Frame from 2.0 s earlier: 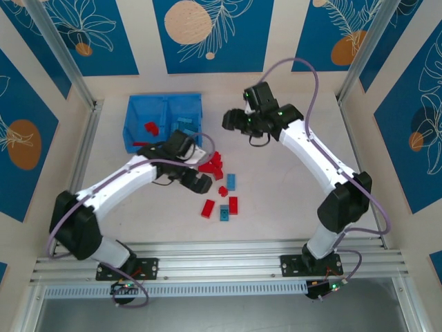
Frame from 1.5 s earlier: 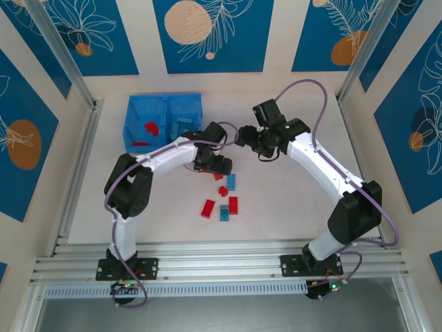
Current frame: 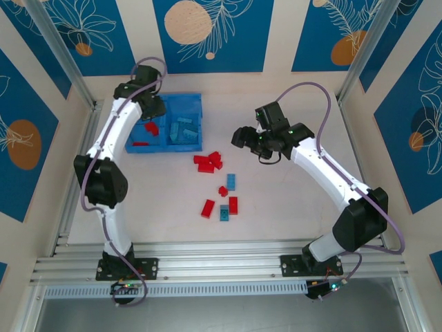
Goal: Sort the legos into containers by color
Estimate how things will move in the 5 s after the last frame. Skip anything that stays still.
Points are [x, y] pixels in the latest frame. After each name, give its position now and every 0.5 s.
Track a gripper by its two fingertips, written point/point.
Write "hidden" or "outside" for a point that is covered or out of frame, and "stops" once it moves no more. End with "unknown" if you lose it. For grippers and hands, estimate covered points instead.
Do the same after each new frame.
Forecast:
blue lego brick: [231, 182] [231, 182] [231, 182] [230, 183] [229, 182] [230, 177] hidden [180, 138] [180, 138] hidden hidden
robot's left gripper: [152, 115]/[159, 113] [137, 136]/[146, 131] [135, 125]/[146, 120] [179, 159]/[194, 164] [171, 156]/[194, 167] [169, 152]/[191, 167] [153, 155]/[179, 165] [142, 159]/[170, 165] [146, 160]/[173, 167] [181, 167]/[204, 171] [193, 172]/[214, 174]
robot's right gripper: [236, 142]/[253, 149] [234, 143]/[251, 150] [232, 162]/[249, 168] [224, 182]/[240, 185] [226, 185]/[233, 185] [223, 169]/[230, 170] [183, 113]/[189, 113] [173, 131]/[181, 131] [166, 120]/[178, 120] [217, 106]/[239, 115] [223, 119]/[245, 130]

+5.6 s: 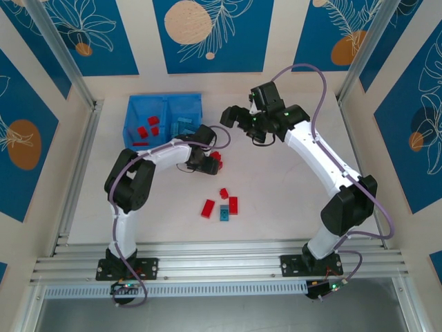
robot's left gripper: [200, 168]/[213, 171] [195, 162]/[208, 166] [138, 115]/[153, 112] [133, 126]/[150, 118] [131, 114]/[151, 106] [192, 150]/[214, 153] [187, 158]/[209, 165] [190, 155]/[210, 160] [194, 155]/[209, 159] [191, 161]/[207, 166] [192, 164]/[204, 168]
robot's right gripper: [225, 122]/[246, 132] [230, 134]/[251, 145] [232, 132]/[253, 144] [233, 134]/[254, 147] [234, 135]/[255, 148] [233, 139]/[254, 152] [236, 143]/[256, 156] [239, 142]/[260, 156] stops

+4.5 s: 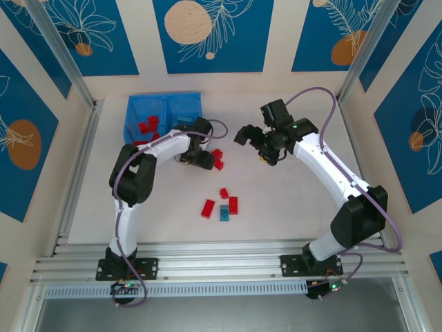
robot's left gripper: [191, 162]/[207, 166] [192, 164]/[204, 168] [181, 139]/[195, 142] [135, 124]/[149, 119] [136, 121]/[153, 114] [166, 155]/[186, 161] [163, 163]/[183, 177] [164, 163]/[185, 177] [156, 159]/[179, 171] [139, 157]/[167, 159] [146, 158]/[173, 160]
robot's right gripper: [239, 143]/[260, 156] [239, 142]/[260, 156] [236, 144]/[257, 157] [236, 144]/[257, 157] [234, 145]/[256, 156] [213, 204]/[231, 205] [217, 220]/[233, 220] [222, 217]/[232, 216] [208, 177]/[216, 177] [183, 124]/[189, 123] [176, 108]/[190, 108]

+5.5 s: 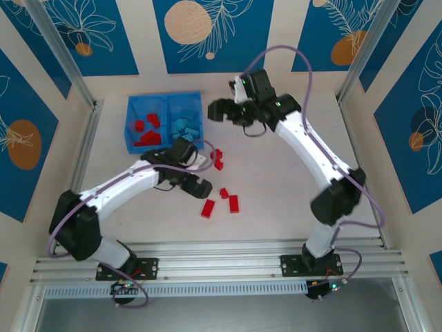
long red lego brick: [208, 208] [208, 208] [202, 205] hidden [150, 115] stops
long red lego brick: [234, 204] [234, 204] [234, 204] [234, 204] [234, 204] [234, 204] [234, 204] [234, 204] [227, 196] [182, 140] [154, 129]
small red lego brick: [224, 193] [224, 193] [224, 193] [224, 193] [224, 193] [224, 193] hidden [224, 193] [218, 194] [213, 193] [213, 193]
robot's left gripper: [186, 180]/[206, 191] [204, 202]/[217, 212] [200, 203]/[206, 208] [168, 144]/[176, 145] [141, 114]/[150, 111] [138, 113]/[151, 108] [163, 148]/[181, 154] [173, 167]/[188, 185] [161, 154]/[182, 170] [127, 137]/[158, 142] [114, 140]/[145, 138]
robot's right gripper: [209, 114]/[227, 117] [238, 152]/[261, 157] [239, 153]/[262, 159] [236, 153]/[258, 159] [230, 143]/[251, 149] [226, 147]/[247, 152] [219, 195]/[241, 195] [229, 208]/[244, 207] [225, 201]/[232, 200] [182, 150]/[188, 149] [152, 135]/[157, 133]

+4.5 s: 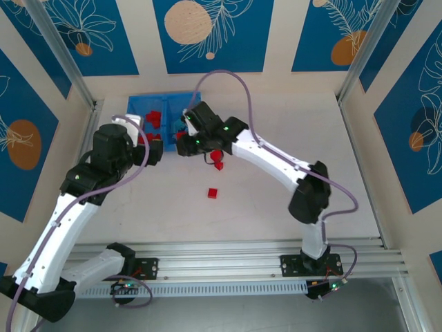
long red lego brick: [182, 140] [154, 129] stops
small red lego brick: [213, 193] [213, 193] [213, 193] [213, 193] hidden hidden hidden hidden hidden [148, 122] [149, 122]
robot's left gripper: [127, 137]/[157, 142] [114, 140]/[145, 138] [112, 143]/[144, 140] [133, 146]/[162, 147] [190, 179]/[210, 190] [203, 193]/[220, 202] [203, 192]/[210, 196] [203, 187]/[208, 190] [156, 122]/[163, 121] [140, 119]/[152, 114] [151, 113]/[165, 109]
robot's right gripper: [181, 149]/[187, 148] [152, 135]/[157, 133] [145, 114]/[159, 108] [155, 104]/[173, 101] [237, 139]/[261, 144] [254, 159]/[277, 168] [249, 169]/[272, 176] [245, 173]/[269, 180] [225, 161]/[247, 166] [216, 157]/[239, 161] [213, 156]/[236, 160]

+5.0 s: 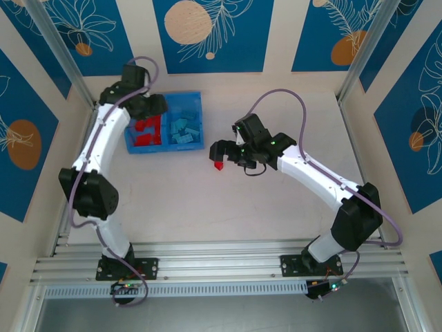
red lego brick: hidden [216, 155] [216, 155] hidden hidden hidden hidden [135, 120] [142, 129] [148, 137] [149, 138]
robot's left gripper: [150, 113]/[163, 109] [205, 146]/[218, 146] [212, 145]/[225, 147] [217, 152]/[227, 155] [212, 154]/[224, 160] [217, 157]/[223, 160] [206, 118]/[214, 120] [126, 108]/[133, 106] [133, 123]/[146, 120] [136, 132]/[152, 127] [132, 164]/[155, 162]
robot's right gripper: [213, 156]/[236, 160] [230, 163]/[254, 169] [252, 175]/[275, 184] [253, 174]/[276, 184] [253, 174]/[276, 184] [247, 174]/[271, 182] [241, 167]/[264, 175] [238, 165]/[261, 173] [231, 161]/[255, 168] [211, 161]/[234, 161] [204, 168]/[221, 162]

